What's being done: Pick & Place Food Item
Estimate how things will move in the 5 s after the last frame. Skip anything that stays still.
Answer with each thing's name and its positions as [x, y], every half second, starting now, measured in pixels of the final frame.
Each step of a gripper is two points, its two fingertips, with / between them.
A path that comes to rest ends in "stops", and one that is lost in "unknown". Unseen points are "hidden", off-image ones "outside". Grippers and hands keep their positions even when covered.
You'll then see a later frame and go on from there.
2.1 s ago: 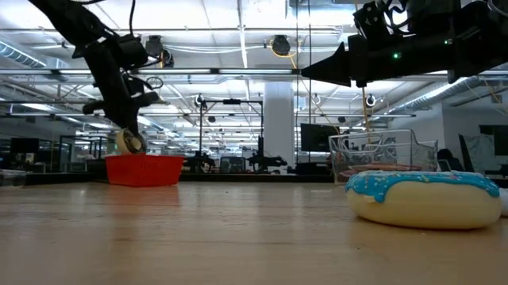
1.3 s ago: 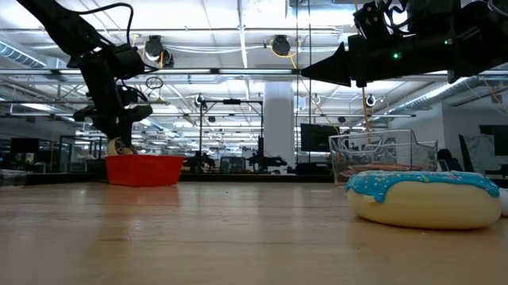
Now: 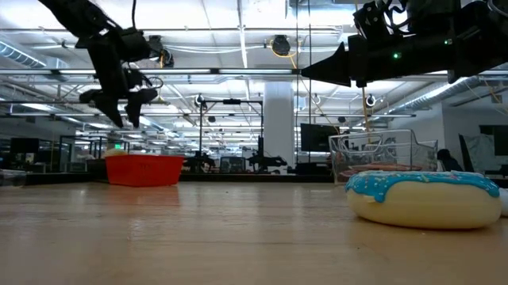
robot's left gripper: [123, 127]/[138, 127] [147, 91]/[161, 87] [123, 136]/[140, 135] [116, 151]/[134, 153] [132, 161]/[149, 160] [146, 124]/[162, 119] [190, 91]/[202, 81] [209, 100]/[222, 89] stops
robot's right gripper: [305, 72]/[311, 73] [305, 72]/[311, 73] [305, 71]/[311, 73] [305, 71]/[311, 73] [305, 71]/[311, 73] [305, 73]/[310, 75] [359, 106]/[340, 113] [400, 188]/[368, 187] [392, 181]/[367, 181] [341, 102]/[336, 104] [384, 161]/[347, 166]

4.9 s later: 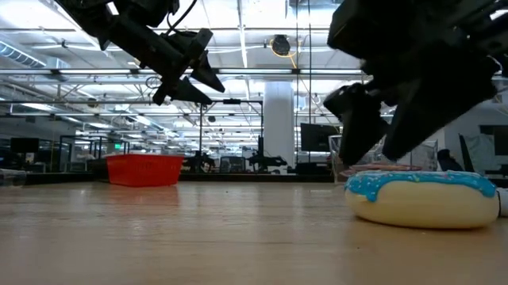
blue frosted toy donut: [421, 199] [419, 199] [397, 195] [313, 137] [306, 112] [312, 97] [291, 74] [286, 76] [281, 77] [279, 78] [241, 76]
robot's left gripper: [213, 102]/[224, 90] [213, 102]/[224, 90] [213, 102]/[224, 90] [215, 99]/[227, 86] [208, 84]/[218, 73] [198, 81]/[207, 72] [233, 78]/[240, 61] [263, 80]/[271, 63] [264, 79]/[273, 62] [266, 74]/[268, 70] [232, 67]/[232, 66]
robot's right gripper: [378, 155]/[345, 161] [398, 195]/[359, 192] [379, 209]/[364, 206] [298, 122]/[297, 121] [320, 142]/[320, 141] [316, 84]/[317, 83] [293, 68]/[293, 68] [284, 75]/[285, 74] [283, 70]/[284, 70] [282, 70]/[283, 69] [282, 58]/[287, 57]

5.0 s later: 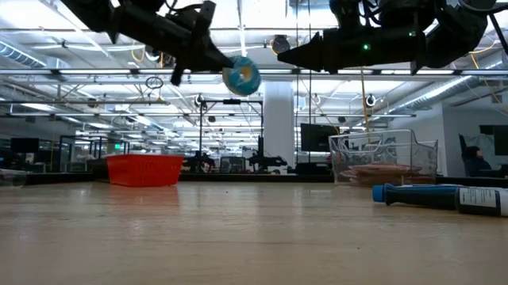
blue frosted toy donut: [241, 76] [187, 103] [149, 130] [134, 146] [131, 149] [130, 150] [130, 150] [130, 150] [125, 149] [121, 149] [117, 150]
robot's left gripper: [232, 67]/[232, 66] [172, 92]/[173, 91] [144, 125]/[144, 125] [128, 138]/[129, 138] [126, 143]/[127, 142] [122, 144]/[131, 141] [122, 144]/[133, 140] [123, 139]/[135, 134] [120, 137]/[127, 135] [116, 133]/[118, 133] [115, 134]/[117, 134]

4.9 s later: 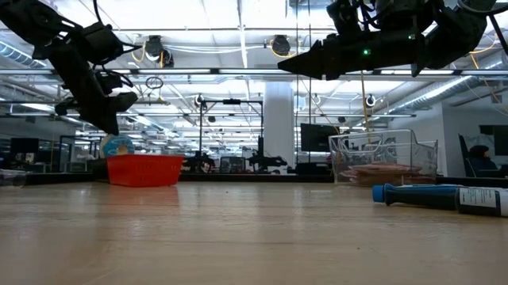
robot's left gripper: [115, 134]/[117, 134] [106, 135]/[119, 136] [99, 126]/[109, 130] [110, 116]/[120, 118] [157, 81]/[163, 74] [131, 54]/[124, 43] [122, 76]/[116, 69] [126, 70]/[120, 61] stops
robot's right gripper: [282, 65]/[287, 62] [282, 65]/[287, 62] [282, 65]/[287, 62] [282, 65]/[287, 62] [282, 64]/[287, 61] [282, 63]/[287, 60] [282, 63]/[287, 60] [321, 76]/[314, 78] [452, 136]/[419, 136] [471, 177]/[433, 172] [471, 191]/[445, 186]

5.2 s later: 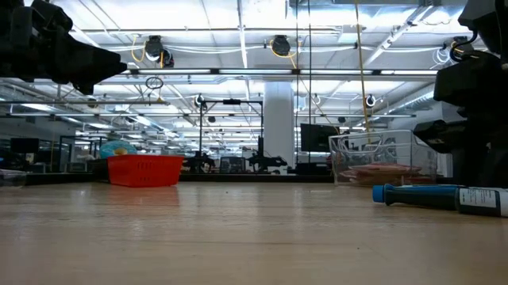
white marker with black cap: hidden [393, 137] [310, 88] [265, 101] [254, 103] [247, 99] [244, 93] [243, 93] [218, 94] [163, 122] [139, 148]
robot's left gripper: [126, 66]/[120, 58] [126, 58]/[120, 48] [125, 45]/[116, 31] [150, 91]/[152, 70] [209, 102]/[219, 75] [234, 108]/[250, 88] [233, 110]/[249, 91] [244, 96]/[249, 88] [229, 90]/[233, 86] [159, 118]/[163, 117] [141, 146]/[147, 144]
robot's right gripper: [468, 190]/[453, 187] [395, 136]/[389, 135] [315, 89]/[314, 89] [270, 107]/[269, 104] [256, 109]/[256, 105] [256, 107]/[256, 104] [253, 97]/[253, 94] [253, 97]/[253, 94] [254, 94]/[256, 90] [270, 86]/[273, 82] [268, 82]/[271, 78]

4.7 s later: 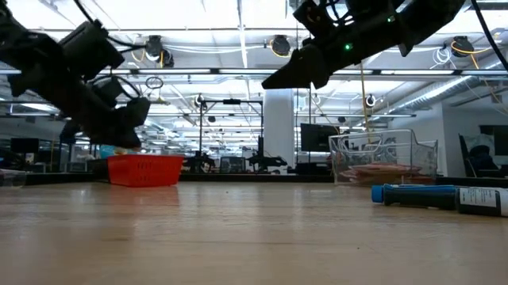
gray marker with dark cap: hidden hidden hidden hidden hidden hidden hidden hidden [410, 115] [304, 84] [281, 77]
robot's left gripper: [136, 145]/[141, 144] [144, 147]/[151, 145] [144, 149]/[153, 145] [145, 150]/[154, 146] [177, 116]/[183, 107] [184, 93]/[187, 72] [184, 94]/[187, 73] [184, 94]/[187, 74] [191, 88]/[194, 65] [254, 82]/[263, 64] [266, 83]/[278, 66]
robot's right gripper: [269, 84]/[272, 80] [268, 82]/[271, 78] [268, 82]/[271, 78] [297, 68]/[294, 67] [410, 110]/[385, 115] outside/[470, 178] outside outside [402, 104]/[396, 104] [296, 96]/[295, 94] [282, 93]/[281, 89]

